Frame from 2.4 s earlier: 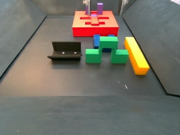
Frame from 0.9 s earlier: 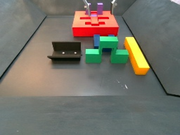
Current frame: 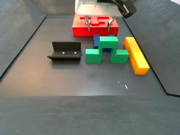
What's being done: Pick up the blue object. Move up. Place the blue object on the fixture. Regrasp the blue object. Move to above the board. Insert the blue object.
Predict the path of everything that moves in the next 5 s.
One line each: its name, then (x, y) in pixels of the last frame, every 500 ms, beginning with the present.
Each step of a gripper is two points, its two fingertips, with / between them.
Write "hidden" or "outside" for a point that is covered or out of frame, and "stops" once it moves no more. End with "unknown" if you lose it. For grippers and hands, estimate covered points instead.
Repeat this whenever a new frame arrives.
blue U-shaped block: (105, 43) (105, 43) (105, 43) (105, 43) (105, 43) (106, 43) (106, 43) (107, 43) (108, 37) (110, 35) (108, 31)
gripper: (89, 29)/(106, 30) (87, 35)/(104, 36) (87, 37)/(103, 38) (87, 38)/(103, 39) (87, 38)/(103, 39) (92, 38)/(99, 39) (92, 38)/(100, 38) (94, 38)/(101, 38) (94, 36)/(102, 36) (95, 29)/(103, 29) (95, 30)/(103, 30)

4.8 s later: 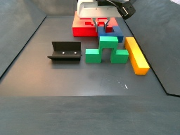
blue U-shaped block: (110, 34) (105, 25) (99, 18) (91, 16) (82, 15) (74, 14) (69, 15) (66, 20) (64, 28) (62, 35) (60, 40)
gripper: (96, 31)/(103, 31) (94, 23)/(102, 23) (85, 13)/(94, 13) (78, 4)/(87, 4) (69, 1)/(78, 2) (62, 1)/(71, 3) (55, 2)/(64, 3) (52, 11)/(62, 11) (48, 22)/(59, 23) (46, 24)/(56, 24) (47, 26)/(56, 27)

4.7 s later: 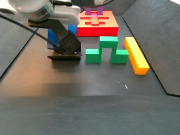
blue U-shaped block: (62, 38) (59, 41) (60, 43) (60, 43) (62, 44) (64, 45) stops
gripper: (47, 25)/(57, 26) (46, 26)/(55, 28) (46, 27)/(56, 29) (47, 32)/(56, 33) (49, 33)/(58, 34) (50, 34)/(59, 35) (44, 34)/(64, 36) (40, 27)/(62, 29) (32, 15)/(56, 16) (24, 13)/(49, 13) (18, 9)/(44, 11)

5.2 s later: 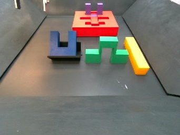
blue U-shaped block: (63, 44) (63, 44) (63, 44) (63, 44) (63, 44) (63, 44) (63, 44) (63, 44) (63, 44) (61, 44) (57, 43)
gripper: (18, 7)/(43, 10) (19, 3)/(44, 8) (26, 7)/(50, 10) (34, 10)/(57, 11) (37, 21)/(58, 22) (38, 29)/(59, 29) (40, 33)/(60, 33) (39, 37)/(59, 37) (41, 40)/(60, 40) (46, 40)/(55, 40) (44, 40)/(53, 39)

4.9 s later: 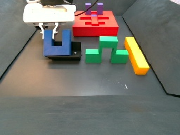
blue U-shaped block: (57, 43) (58, 43) (57, 43) (51, 23) hidden hidden hidden hidden hidden hidden (100, 0)
gripper: (44, 39)/(53, 39) (44, 39)/(54, 39) (43, 39)/(53, 39) (30, 0)/outside outside outside outside outside outside outside outside

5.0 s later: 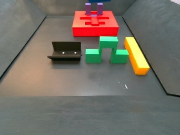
blue U-shaped block: (100, 0) (98, 2) (96, 5) (96, 8) (95, 10) (95, 12) (95, 13) (97, 13) (96, 13) (94, 13) (94, 14)
gripper: outside outside (83, 0)/(91, 0) (82, 9)/(90, 10) (82, 5)/(90, 5) (83, 8)/(90, 8) (83, 9)/(90, 9) (85, 9)/(93, 9) (85, 8)/(92, 8) (82, 9)/(89, 9) (82, 9)/(90, 9)

